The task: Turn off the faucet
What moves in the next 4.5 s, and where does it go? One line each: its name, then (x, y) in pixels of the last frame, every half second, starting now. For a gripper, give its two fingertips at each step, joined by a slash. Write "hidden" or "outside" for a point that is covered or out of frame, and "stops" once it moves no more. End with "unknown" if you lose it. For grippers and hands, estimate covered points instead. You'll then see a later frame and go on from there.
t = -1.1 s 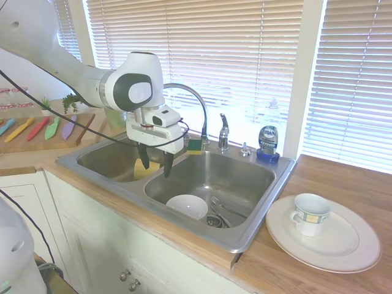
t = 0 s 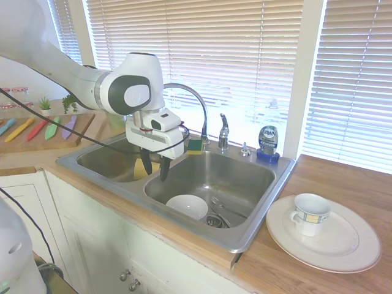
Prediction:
chrome faucet handle: (224, 123) (224, 123) (224, 123) (224, 123) (224, 123) (224, 124) (222, 127) (220, 130) stops
gripper: (165, 177)/(151, 170) (162, 175)/(154, 172) (182, 150)/(181, 150) (206, 118)/(206, 118) (221, 105)/(221, 105) (222, 111)/(222, 111) (218, 119)/(218, 119) (216, 123)/(216, 123) (200, 138)/(200, 138) (180, 159)/(180, 159)

